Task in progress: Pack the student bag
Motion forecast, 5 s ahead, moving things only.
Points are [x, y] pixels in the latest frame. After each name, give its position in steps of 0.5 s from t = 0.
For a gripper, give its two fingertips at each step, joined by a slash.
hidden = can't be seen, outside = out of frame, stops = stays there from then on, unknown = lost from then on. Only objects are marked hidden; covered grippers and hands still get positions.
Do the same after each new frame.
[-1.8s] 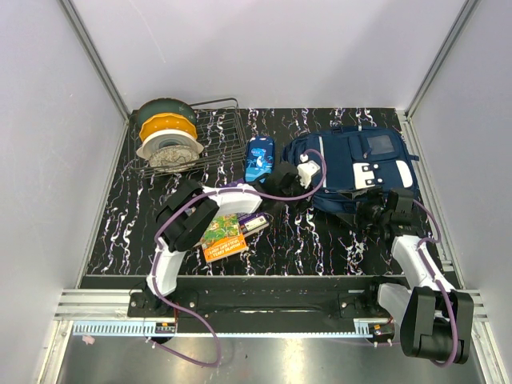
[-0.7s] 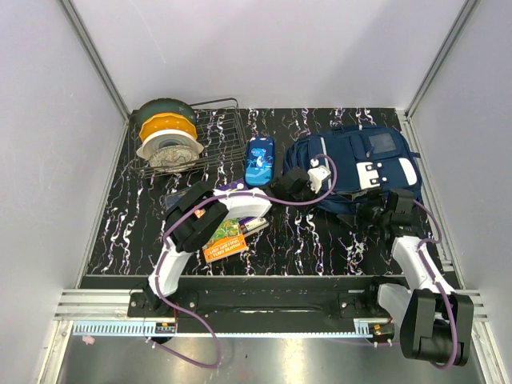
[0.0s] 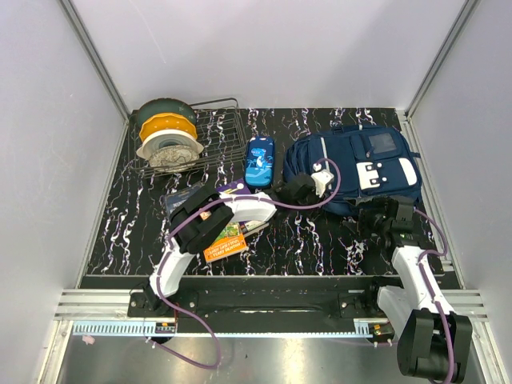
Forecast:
navy blue backpack: [353, 170] [353, 170] [353, 169] [353, 168] [361, 170] [352, 171] [350, 179] [348, 188] [344, 188] [335, 181] [323, 182]
robot's left gripper: [315, 207]/[321, 211] [317, 208]/[318, 209] [319, 209]/[320, 209] [318, 209]/[318, 209] [291, 184]/[292, 184] [299, 176]/[299, 177] [299, 198]/[300, 199] [301, 204]/[301, 204] [295, 203]/[296, 203] [303, 219]/[304, 220] [309, 228]/[310, 228]
robot's right gripper: [345, 199]/[344, 221] [345, 201]/[343, 222] [343, 205]/[342, 216] [344, 205]/[344, 205] [363, 206]/[363, 206] [371, 169]/[370, 195] [359, 193]/[358, 219] [357, 196]/[355, 222] [345, 220]/[345, 220] [357, 184]/[361, 190] [349, 197]/[358, 219]

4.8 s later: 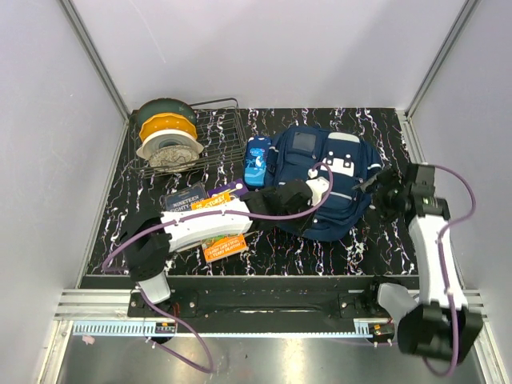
navy blue backpack: [323, 182] [324, 182] [324, 182] [324, 181] [328, 178] [337, 180] [335, 186] [336, 182] [336, 174] stops
robot's left gripper: [309, 225]/[310, 225] [312, 225]/[313, 226] [313, 225]/[313, 226] [312, 225]/[313, 226] [306, 218]/[307, 218] [275, 196]/[275, 197] [274, 178]/[275, 179] [253, 174]/[270, 181] [211, 210]/[237, 212] [186, 226]/[212, 219] [192, 230]/[215, 221]
robot's right gripper: [354, 189]/[368, 211] [337, 215]/[342, 237] [337, 208]/[339, 225] [338, 216]/[338, 219] [356, 199]/[356, 199] [366, 191]/[366, 191] [369, 179]/[369, 179] [367, 182]/[367, 182] [361, 179]/[369, 201] [286, 209]/[302, 221] [247, 224]/[264, 236]

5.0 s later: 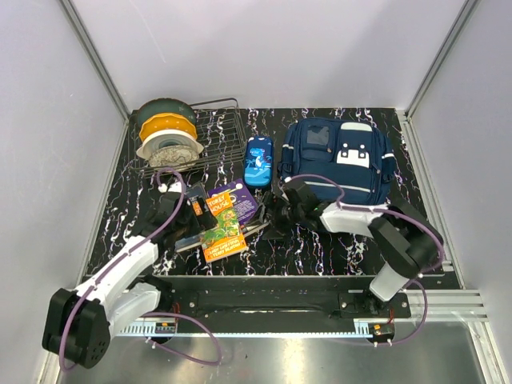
orange Treehouse book: [219, 229] [220, 228] [220, 228] [221, 230] [229, 221] [251, 203] [268, 200] [266, 203] [264, 200] [262, 199] [257, 199]
robot's left gripper: [192, 229]/[215, 221] [199, 226]/[220, 217] [202, 224]/[222, 216] [203, 224]/[223, 216] [197, 226]/[219, 219] [204, 184]/[226, 182] [242, 164]/[252, 172] [253, 170]/[262, 179] [247, 166]/[259, 176] [262, 172]/[268, 181] [264, 176]/[267, 181]
robot's right gripper: [247, 225]/[263, 236] [231, 230]/[245, 241] [228, 233]/[242, 245] [230, 243]/[237, 247] [236, 239]/[238, 240] [263, 219]/[266, 219] [277, 220]/[280, 220] [274, 220]/[277, 220] [282, 212]/[284, 212] [269, 219]/[271, 219] [270, 219]/[274, 218]

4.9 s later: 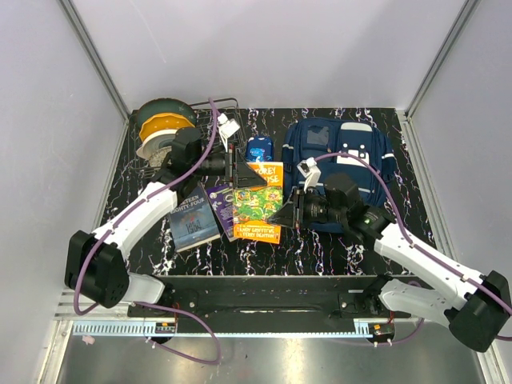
orange Treehouse book: [258, 202] [252, 180] [257, 157] [257, 156] [259, 160] [266, 158] [307, 161] [403, 194] [441, 208] [426, 213] [423, 211]
robot's left gripper: [264, 177]/[267, 181] [246, 157]/[254, 157] [243, 137]/[250, 132] [245, 135]/[250, 129] [246, 141]/[251, 135] [246, 140]/[250, 134] [246, 145]/[258, 139] [283, 168]/[303, 178] [313, 198]/[321, 222] [326, 201]/[331, 219] [331, 211]/[333, 220]
robot's right gripper: [270, 220]/[272, 219] [286, 199]/[305, 201] [272, 209]/[285, 219] [264, 190]/[273, 198] [263, 180]/[268, 185] [265, 180]/[266, 181] [302, 177]/[305, 180] [396, 211]/[398, 216] [429, 222]/[430, 228] [414, 226]/[416, 231] [411, 224]/[412, 230]

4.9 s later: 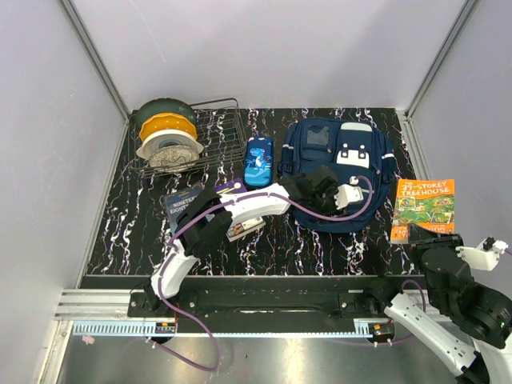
navy blue backpack: [337, 174] [337, 174] [338, 175] [339, 177] [340, 185] [340, 193] [340, 195] [339, 196] stops
orange Treehouse book: [423, 211] [420, 212] [424, 218] [392, 223] [368, 214] [353, 206] [342, 193] [332, 177] [329, 176] [331, 178] [329, 184]
robot's left gripper: [330, 210]/[333, 220] [331, 214]/[331, 214] [341, 184]/[341, 184] [346, 153]/[346, 153] [351, 174]/[351, 174] [352, 175]/[352, 175] [350, 176]/[350, 176] [349, 173]/[349, 173] [346, 169]/[346, 169] [343, 164]/[343, 164] [342, 164]/[342, 164]
robot's right gripper: [412, 224]/[414, 230] [408, 224]/[410, 230] [415, 230]/[416, 236] [379, 238]/[381, 243] [357, 229]/[358, 235] [348, 221]/[350, 226] [335, 206]/[337, 211] [327, 189]/[328, 194] [323, 176]/[324, 193] [326, 178]/[328, 199] [321, 187]/[327, 208]

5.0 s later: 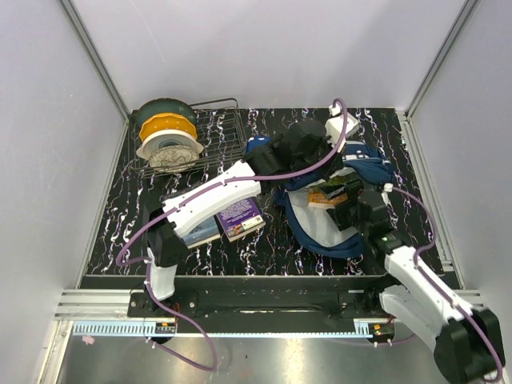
navy blue backpack: [336, 198] [334, 173] [332, 165] stops
orange Treehouse book: [329, 184] [326, 160] hidden hidden hidden hidden hidden hidden hidden hidden hidden
purple book: [236, 210] [236, 210] [236, 210] [236, 210] [236, 209] [237, 206] [239, 204] [240, 205] [241, 207] [243, 210] [247, 200]
robot's left gripper: [341, 163]/[341, 163] [328, 159]/[335, 164] [260, 165]/[285, 173] [224, 207]/[249, 204] [218, 219]/[241, 211] [218, 222]/[241, 212] [224, 214]/[243, 206] [234, 208]/[236, 207] [232, 217]/[237, 215] [232, 219]/[236, 218] [239, 206]/[243, 205]
robot's right gripper: [321, 187]/[329, 208] [350, 206]/[361, 223] [318, 192]/[335, 204] [274, 198]/[292, 203] [262, 203]/[280, 208] [253, 207]/[271, 214] [251, 206]/[263, 212] [248, 205]/[262, 212] [243, 209]/[260, 217] [241, 209]/[255, 219] [254, 198]/[257, 200]

